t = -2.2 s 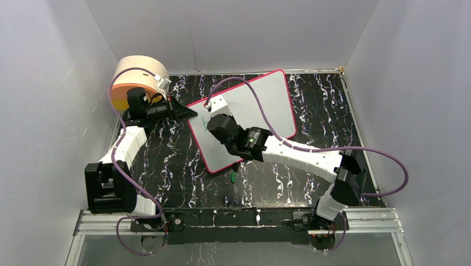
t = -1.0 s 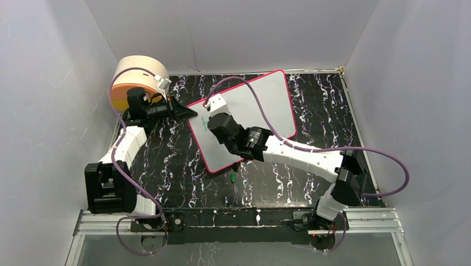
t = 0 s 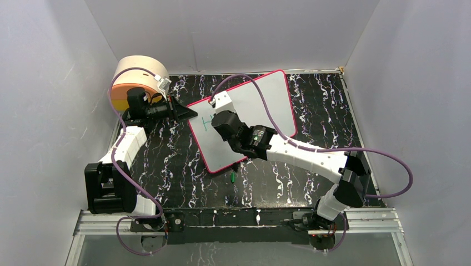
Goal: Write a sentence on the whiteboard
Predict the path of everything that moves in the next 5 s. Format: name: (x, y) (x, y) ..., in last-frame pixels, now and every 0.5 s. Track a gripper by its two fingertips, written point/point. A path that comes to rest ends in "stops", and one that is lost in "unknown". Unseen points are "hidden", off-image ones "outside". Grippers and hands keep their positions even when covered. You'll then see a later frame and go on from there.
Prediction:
robot's right gripper: (225, 124)/(227, 123) (226, 126)/(228, 125) (228, 136)/(231, 135) (231, 130)/(234, 129) (227, 125)/(229, 124) (226, 124)/(229, 123) (229, 123)/(231, 122) (231, 127)/(233, 126) (229, 130)/(231, 129) (234, 128)/(236, 127) (234, 125)/(237, 124)

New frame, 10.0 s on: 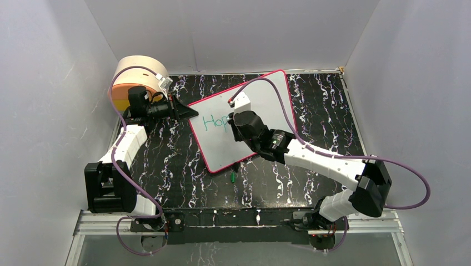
green-ink marker: (235, 123) (235, 123) (238, 123) (238, 124) (237, 124) (237, 124) (238, 123) (241, 123) (250, 119) (255, 116) (256, 115)
robot's right gripper: (233, 124)/(235, 123) (233, 124)/(235, 123) (234, 124)/(236, 123) (236, 124)/(238, 123) (235, 126)/(237, 125) (235, 124)/(237, 123) (235, 124)/(238, 123) (237, 124)/(240, 123) (249, 119)/(251, 118) (253, 116)/(255, 115) (252, 116)/(255, 115)

